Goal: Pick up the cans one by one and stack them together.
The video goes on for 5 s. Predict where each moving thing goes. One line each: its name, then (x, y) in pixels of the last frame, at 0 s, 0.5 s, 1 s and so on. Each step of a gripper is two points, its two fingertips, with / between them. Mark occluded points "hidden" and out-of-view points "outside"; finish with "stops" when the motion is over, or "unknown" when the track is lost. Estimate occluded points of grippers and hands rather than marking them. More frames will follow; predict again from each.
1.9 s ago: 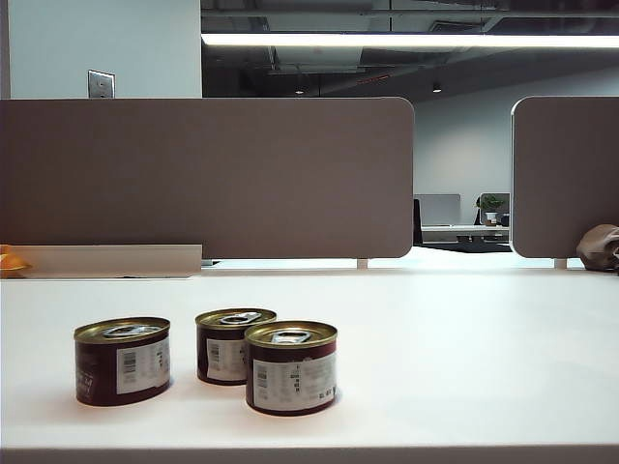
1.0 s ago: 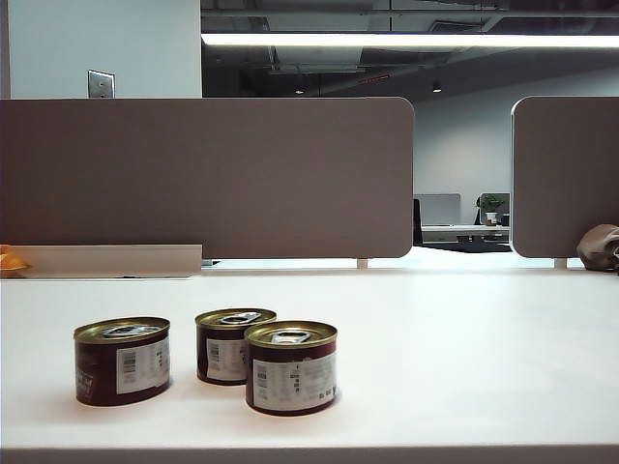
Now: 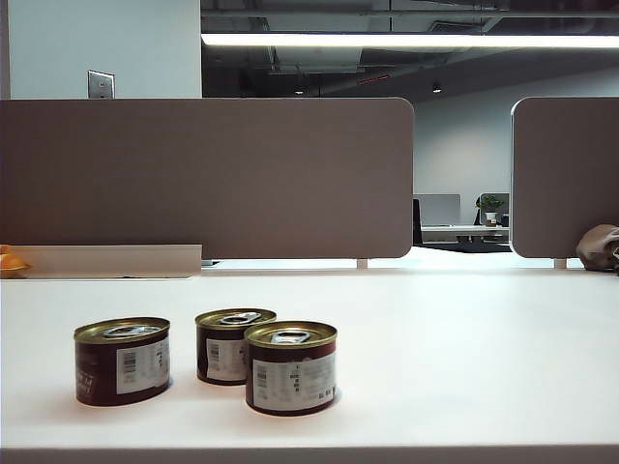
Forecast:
dark red can with white label: (291, 368) (291, 368) (291, 368) (291, 368) (290, 361) (276, 333) (240, 272) (225, 278) (225, 288) stops
dark red can with white label: (236, 346) (236, 346) (236, 346) (236, 346) (230, 344) (224, 342) (219, 340) (220, 340) stops
robot's left gripper: outside (30, 193)/(32, 192) (70, 245)/(83, 239) (20, 262)/(47, 259) (19, 227)/(47, 222) (16, 230)/(44, 224) (26, 226)/(54, 217) (22, 228)/(51, 219) (23, 227)/(53, 217) (28, 262)/(58, 253) (65, 322)/(112, 296)
robot's right gripper: outside (475, 122)/(484, 141) (329, 296)/(396, 326) (250, 298)/(330, 318) (243, 353)/(302, 359) (251, 345)/(304, 352) (203, 236)/(253, 250) (174, 265)/(223, 272) (173, 280)/(253, 284) (188, 170)/(264, 187) (258, 55)/(330, 79)

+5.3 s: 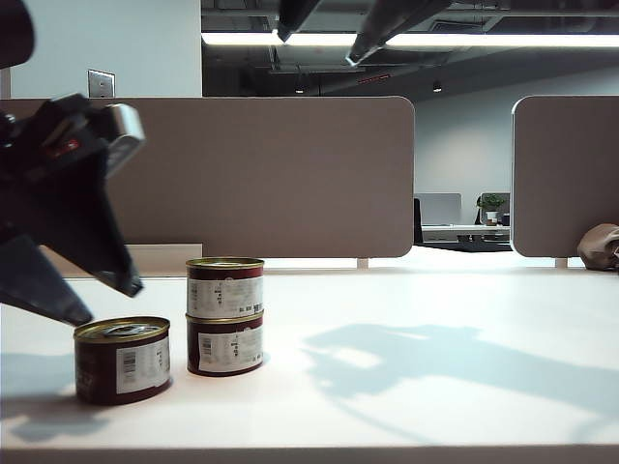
dark red can with white label: (122, 362) (146, 362) (149, 362) (148, 359) (147, 357) (136, 357) (102, 349) (58, 330) (74, 274) (120, 226) (160, 219)
robot's left gripper: (89, 326)/(134, 298) (117, 366)/(175, 353) (138, 346)/(196, 329) (140, 358)/(194, 345) (147, 349)/(192, 338) (131, 356)/(177, 347) (90, 357)/(137, 356) (23, 339)/(71, 339) (81, 253)/(128, 246) (121, 214)/(167, 200) (163, 200)/(207, 185)
robot's right gripper: (287, 39)/(357, 61) (308, 43)/(376, 64) (318, 51)/(386, 70) (320, 52)/(387, 72) (322, 53)/(386, 71) (322, 53)/(386, 72) (322, 53)/(386, 71) (327, 55)/(391, 73) (334, 61)/(397, 78) (336, 62)/(398, 80) (347, 63)/(404, 79)

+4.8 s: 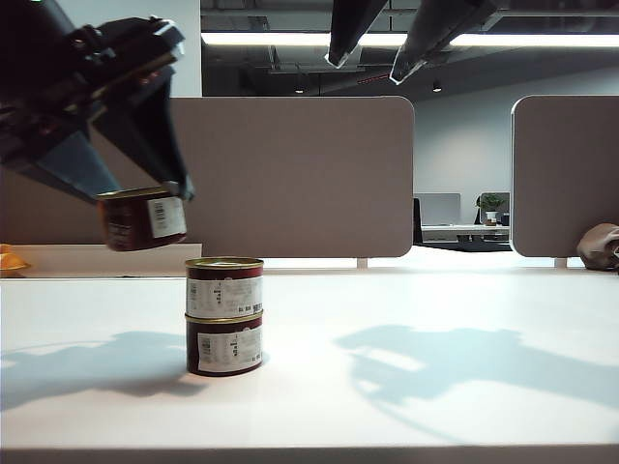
dark red can with white label: (225, 289) (225, 289) (232, 289) (248, 289) stops
dark red can with white label: (224, 341) (224, 341) (231, 341) (249, 341) stops
dark red can with white label: (142, 218) (189, 220) (212, 227) (231, 236) (242, 223) (242, 227) (245, 235) stops
robot's left gripper: (139, 215)/(185, 200) (186, 217)/(230, 201) (199, 224)/(243, 208) (225, 233)/(271, 215) (235, 219)/(279, 201) (236, 223)/(281, 205) (241, 234)/(286, 215) (237, 234)/(287, 215) (230, 236)/(291, 214) (232, 127)/(236, 125) outside
robot's right gripper: (337, 63)/(399, 80) (372, 47)/(428, 63) (390, 48)/(443, 64) (392, 49)/(443, 64) (393, 50)/(445, 65) (393, 50)/(445, 65) (394, 50)/(445, 65) (399, 53)/(450, 68) (406, 56)/(457, 70) (431, 62)/(433, 63) outside

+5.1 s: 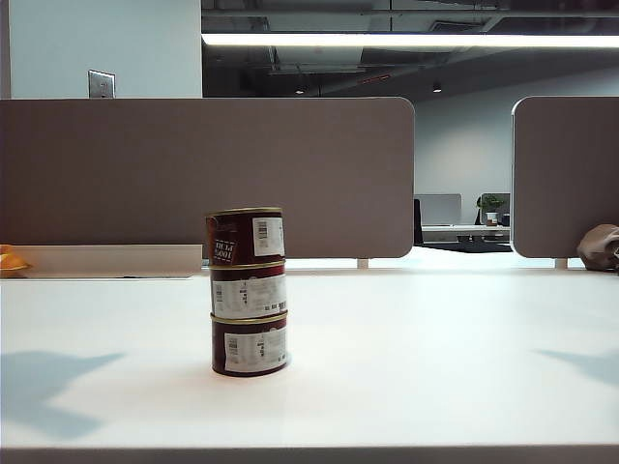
robot's left gripper: outside outside outside outside (6, 233)/(8, 233) (6, 250)/(8, 250) (6, 248)/(8, 248) outside outside outside outside
robot's right gripper: outside outside outside (572, 199)/(575, 201) (616, 252)/outside outside outside outside outside outside outside

